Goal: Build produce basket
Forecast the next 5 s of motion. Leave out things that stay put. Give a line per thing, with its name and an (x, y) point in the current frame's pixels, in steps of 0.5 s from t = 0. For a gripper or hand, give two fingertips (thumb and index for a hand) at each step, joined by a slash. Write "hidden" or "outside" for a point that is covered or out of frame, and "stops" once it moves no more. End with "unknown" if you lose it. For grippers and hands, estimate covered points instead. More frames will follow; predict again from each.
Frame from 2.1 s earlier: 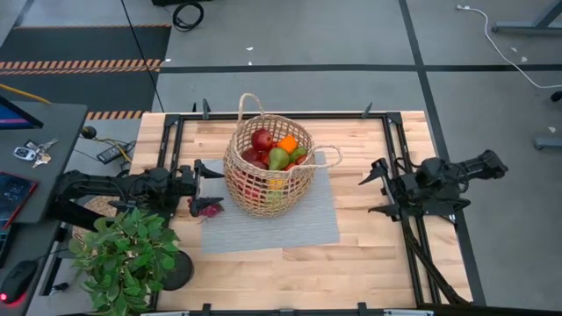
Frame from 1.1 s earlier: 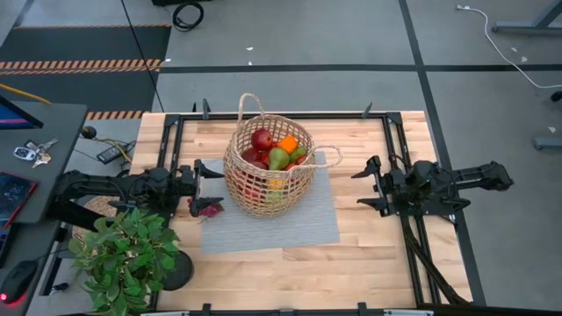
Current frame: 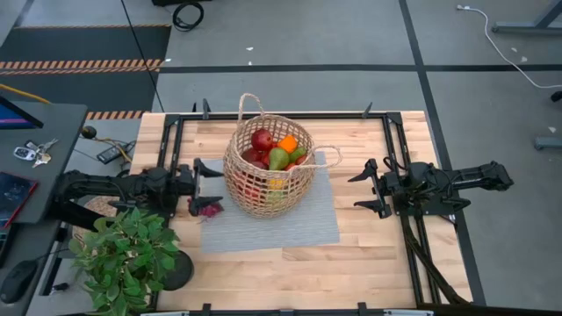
robot's left gripper: (224, 176)/(224, 197) (224, 174)/(223, 194) (216, 180)/(221, 196) (216, 176)/(223, 193) (200, 192)/(209, 209) (199, 203)/(201, 225) (195, 212)/(194, 235) (198, 210)/(198, 232) (203, 204)/(200, 226) (201, 197)/(200, 219) (192, 194)/(196, 214)

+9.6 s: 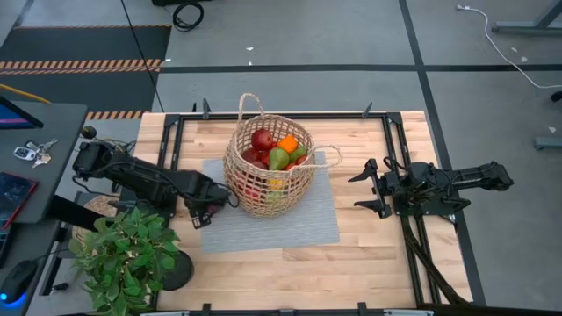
bunch of purple grapes: (206, 207) (206, 207) (206, 206) hidden hidden hidden hidden hidden hidden hidden (238, 129)
robot's left gripper: (196, 204)/(198, 210) (200, 204)/(202, 211) (205, 196)/(209, 209) (206, 195)/(209, 206) (206, 199)/(208, 205) (206, 196)/(207, 201) (200, 189)/(202, 194) (204, 173)/(206, 178) (209, 157)/(213, 162) (215, 143)/(218, 149) (228, 132)/(231, 137)

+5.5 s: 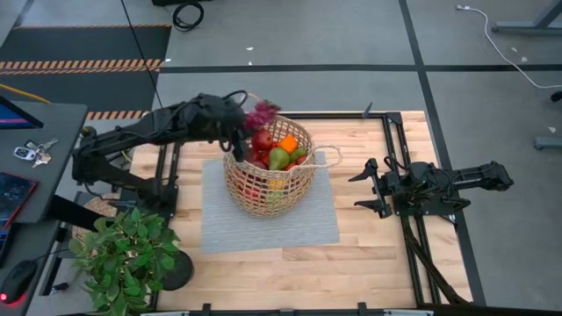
bunch of purple grapes: (260, 117) (274, 122) (287, 127) (289, 133) (285, 146) (281, 141) (280, 136) (281, 141) (281, 146) (279, 150) (273, 151)
robot's left gripper: (255, 125)/(258, 130) (276, 139)/(278, 143) (282, 136)/(284, 140) (282, 131)/(284, 137) (283, 137)/(281, 142) (276, 126)/(272, 129) (274, 122)/(271, 126) (272, 126)/(273, 135) (269, 143)/(272, 148) (266, 160)/(270, 165) (269, 150)/(276, 162)

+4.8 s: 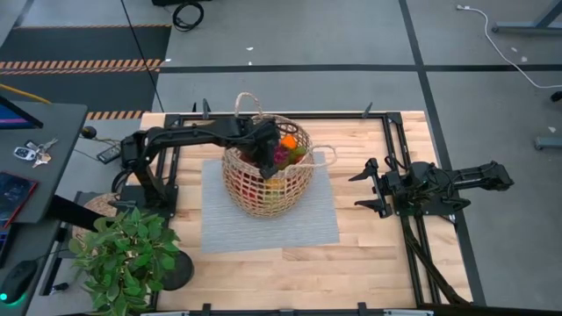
bunch of purple grapes: (277, 153) (268, 149) (261, 146) stops
robot's left gripper: (265, 158)/(271, 168) (270, 140)/(277, 153) (261, 129)/(267, 139) (251, 129)/(255, 136) (247, 153)/(249, 160) (227, 157)/(229, 161) (220, 161)/(221, 164) (221, 168)/(222, 171) (220, 170)/(221, 172) stops

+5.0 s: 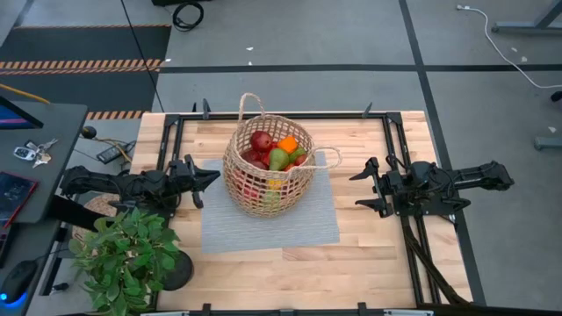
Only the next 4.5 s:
passerby's hand: outside outside outside outside outside outside outside outside (378, 11)/(375, 17) (438, 43)/(437, 50)

